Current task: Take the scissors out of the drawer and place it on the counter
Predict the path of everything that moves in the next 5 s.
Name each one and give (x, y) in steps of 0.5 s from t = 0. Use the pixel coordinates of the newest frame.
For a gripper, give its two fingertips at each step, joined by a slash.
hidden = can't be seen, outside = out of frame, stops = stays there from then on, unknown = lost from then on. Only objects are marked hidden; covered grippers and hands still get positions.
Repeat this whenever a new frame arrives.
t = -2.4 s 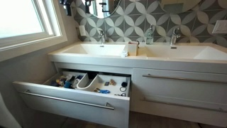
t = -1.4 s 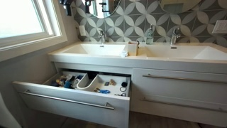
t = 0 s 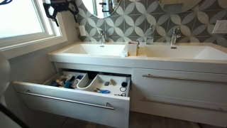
gripper: (77, 23)/(60, 26) (90, 42)/(78, 46) (97, 54)/(87, 59) (97, 54)/(87, 59) (96, 59)/(86, 64) (98, 71)/(89, 76) (102, 78)/(93, 83) (102, 79)/(94, 84) (102, 80)/(92, 84) (102, 85)/(91, 90) (106, 87)/(97, 93)

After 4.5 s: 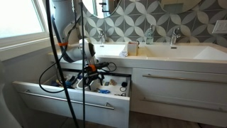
blue-handled scissors: (103, 91) (103, 91) (103, 91) (103, 91) (103, 91) (103, 91) (103, 91) (103, 91) (104, 88) (107, 82) (109, 76)
gripper: (102, 85)/(91, 90) (106, 87)/(96, 93) (107, 86)/(99, 92) (107, 86)/(98, 93) (108, 88)/(99, 94) (108, 89)/(101, 94) (107, 90)/(103, 93) (106, 91)/(105, 92) (103, 94)/(102, 95) (106, 93)/(105, 94) (111, 78)/(110, 79)

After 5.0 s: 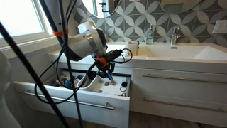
blue-handled scissors: (109, 76) (119, 71) (130, 67) (144, 59) (150, 54) (154, 46) (152, 43) (146, 48) (143, 53) (143, 55) (144, 56)
gripper: (111, 78)/(110, 79) (112, 74)/(110, 75) (124, 73)/(122, 74) (149, 62)/(146, 63) (151, 60)/(149, 61) (159, 48)/(156, 49) (156, 44)/(154, 46) (149, 50)/(147, 52) (146, 55)/(144, 56) (147, 55)/(143, 57) (147, 54)/(142, 57)

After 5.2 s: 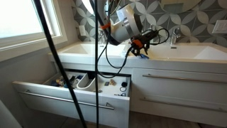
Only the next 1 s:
gripper: (146, 54)/(141, 57) (146, 53)/(138, 58) (144, 54)/(134, 58)

